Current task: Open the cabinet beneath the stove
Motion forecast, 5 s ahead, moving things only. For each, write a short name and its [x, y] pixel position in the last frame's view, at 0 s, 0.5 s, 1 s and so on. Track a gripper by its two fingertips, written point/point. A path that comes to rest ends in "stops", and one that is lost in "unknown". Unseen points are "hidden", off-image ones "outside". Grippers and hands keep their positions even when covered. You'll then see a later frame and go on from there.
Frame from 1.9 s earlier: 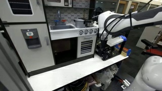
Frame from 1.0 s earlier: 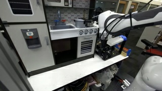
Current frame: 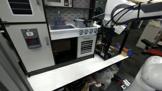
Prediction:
gripper: [108, 41]/[104, 46] [108, 40]/[106, 45] [107, 40]/[106, 45] [104, 35]/[105, 41] [99, 38]/[102, 43] [97, 37]/[101, 43] [97, 37]/[101, 43] [95, 36]/[98, 42] [92, 36]/[96, 42] [90, 36]/[94, 42] [91, 35]/[94, 41]

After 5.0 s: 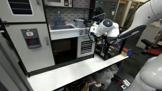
grey cabinet door with slatted window: [86, 46] [86, 46] [86, 46] [86, 46] [87, 47] [88, 47] [89, 48] [90, 49] [93, 49] [95, 50] [97, 50]
gripper: [91, 35]/[94, 41] [90, 36]/[93, 42] [89, 37]/[92, 43] [87, 38]/[89, 44] [87, 39]/[89, 45] [89, 39]/[91, 45] [90, 40]/[93, 46] [92, 40]/[95, 46] [96, 41]/[99, 47] [99, 41]/[102, 47] [101, 41]/[104, 47]

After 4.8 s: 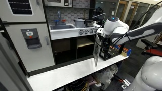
grey cabinet door with slatted window: [96, 50] [98, 50] stops
gripper: [100, 41]/[103, 47] [102, 41]/[106, 47] [102, 41]/[106, 47] [103, 42]/[108, 47] [103, 42]/[109, 46] [103, 40]/[110, 43] [103, 23]/[110, 27] [96, 22]/[104, 27] [92, 27]/[100, 31] [92, 36]/[100, 40] [94, 44]/[102, 46]

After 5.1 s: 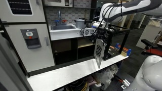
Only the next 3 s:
grey cabinet door with slatted window: [99, 51] [100, 51] [100, 51] [101, 51] [102, 51] [103, 50] [104, 50]
gripper: [94, 44]/[103, 46] [92, 44]/[100, 46] [94, 45]/[102, 46] [97, 44]/[105, 45] [101, 45]/[109, 45] [104, 45]/[113, 46] [99, 42]/[108, 45]

